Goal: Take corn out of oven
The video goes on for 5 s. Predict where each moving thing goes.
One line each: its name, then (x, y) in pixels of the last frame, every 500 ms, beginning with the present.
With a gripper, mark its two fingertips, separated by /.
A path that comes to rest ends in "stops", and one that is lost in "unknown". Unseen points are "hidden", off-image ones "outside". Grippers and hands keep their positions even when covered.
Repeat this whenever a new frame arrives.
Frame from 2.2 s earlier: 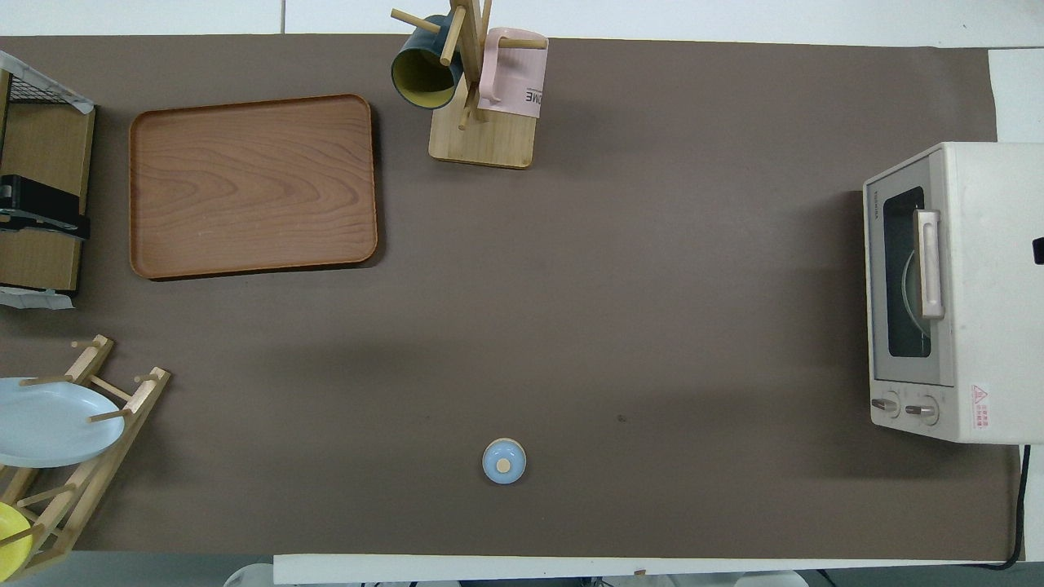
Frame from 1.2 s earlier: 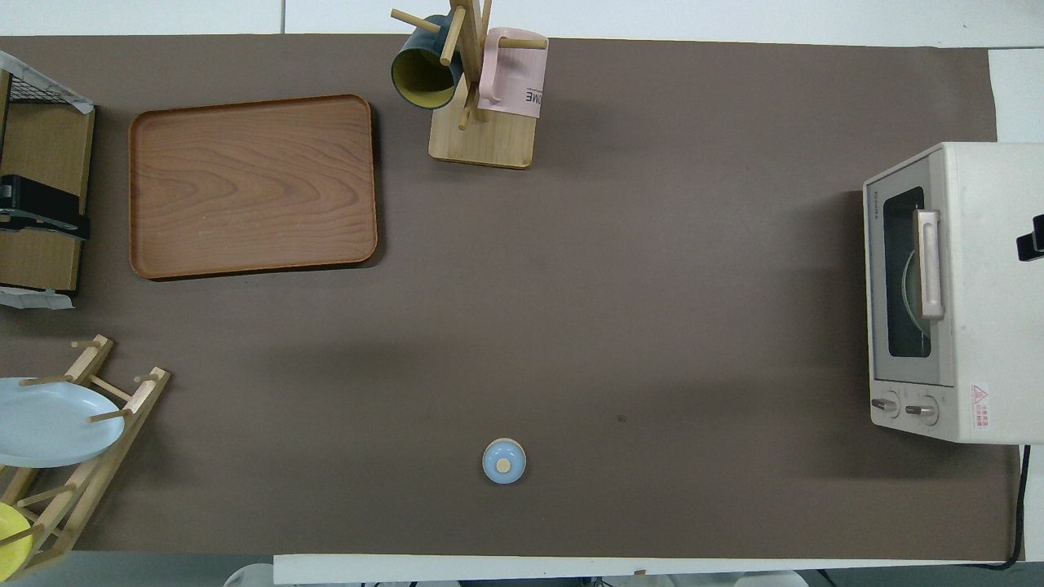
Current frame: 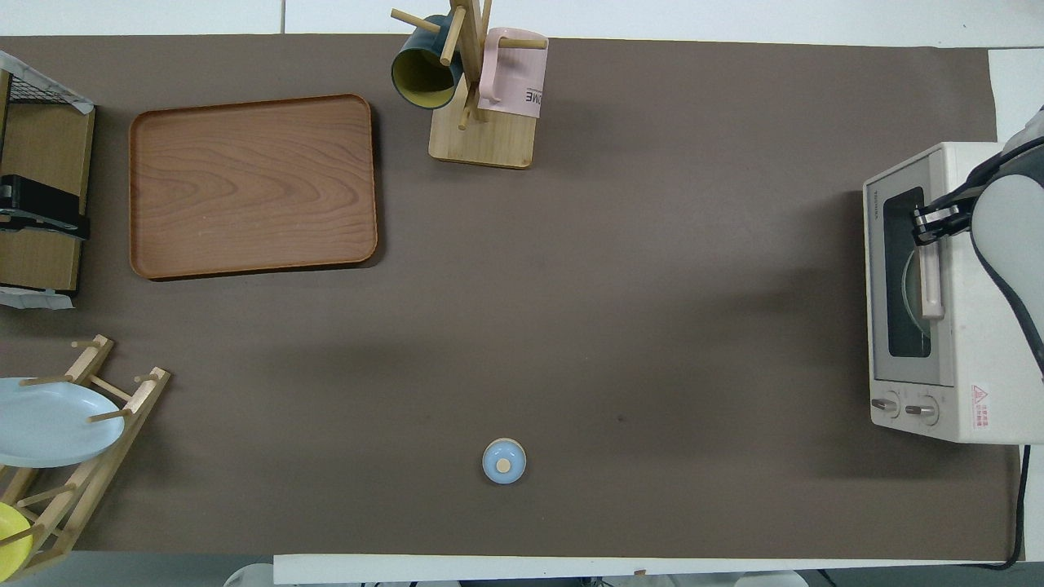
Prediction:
toaster oven door with glass window: (909, 269) (906, 269) (904, 269) (860, 271) (832, 277) (819, 280) stops
pale green plate: (958, 290) hidden hidden hidden (920, 293) (894, 293) (894, 293) (894, 293) (894, 293) hidden hidden
yellow corn cob: hidden hidden hidden hidden (922, 300) (894, 298) (894, 298) (894, 298) hidden hidden hidden
robot's right gripper: (917, 244)/(916, 244) (911, 251)/(911, 251) (897, 251)/(896, 251) (823, 254)/(822, 254) (770, 244)/(769, 244) (751, 243)/(751, 244) (756, 234)/(753, 235) (856, 253)/(811, 254) (837, 264)/(800, 264) (828, 276)/(808, 278) (812, 272)/(809, 272)

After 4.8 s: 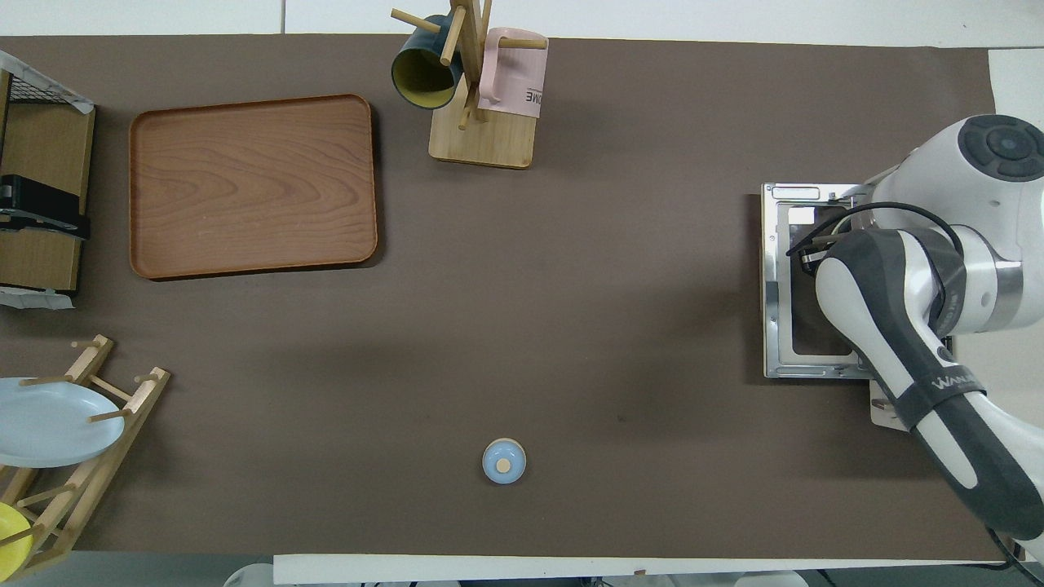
toaster oven door with glass window: (819, 280) (819, 280) (819, 280) (819, 280) (819, 280) (819, 280) (819, 280) (820, 280) (831, 277) (867, 271) (906, 269)
pale green plate: hidden hidden (568, 266) (515, 275) (493, 279) stops
yellow corn cob: hidden hidden (589, 259) (519, 272) (489, 277) (489, 277) (493, 276) (493, 276) (456, 260) (329, 210) (245, 175)
robot's left gripper: (76, 227)/outside (76, 227)/outside (76, 227)/outside (76, 227)/outside (145, 273)/(58, 290) (441, 294)/(384, 329) (505, 249)/(462, 287) (499, 258)/(468, 285) (477, 262)/(450, 282) (318, 191)/(284, 202) (256, 164)/(213, 169)
robot's right gripper: (823, 280)/(816, 280) (734, 252)/(732, 252) (478, 270)/(476, 270) (441, 275)/(419, 271) (615, 211)/(553, 205) (714, 269)/(696, 270) (714, 284)/(713, 284) (739, 284)/(739, 284) (760, 280)/(759, 280) (835, 269)/(834, 269) (915, 265)/(908, 267)

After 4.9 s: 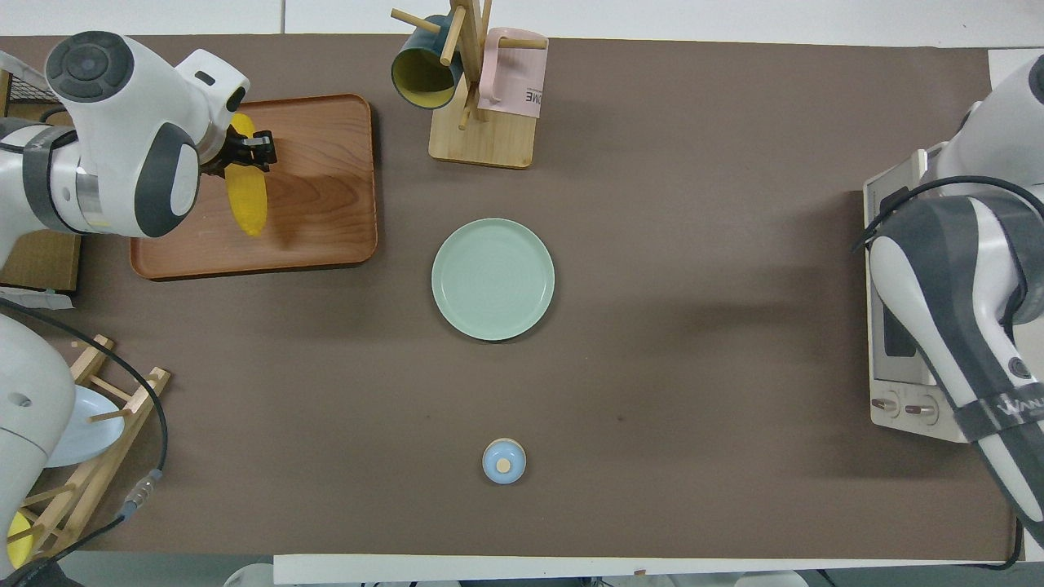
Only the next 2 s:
robot's left gripper: (256, 163)/(221, 169) (265, 159)/(203, 166) (155, 209)/(68, 216) (74, 240)/outside (78, 241)/outside
robot's right gripper: (905, 266)/(903, 266) (937, 257)/(892, 266) outside/(985, 245) outside/(1000, 252) outside/(1004, 260)

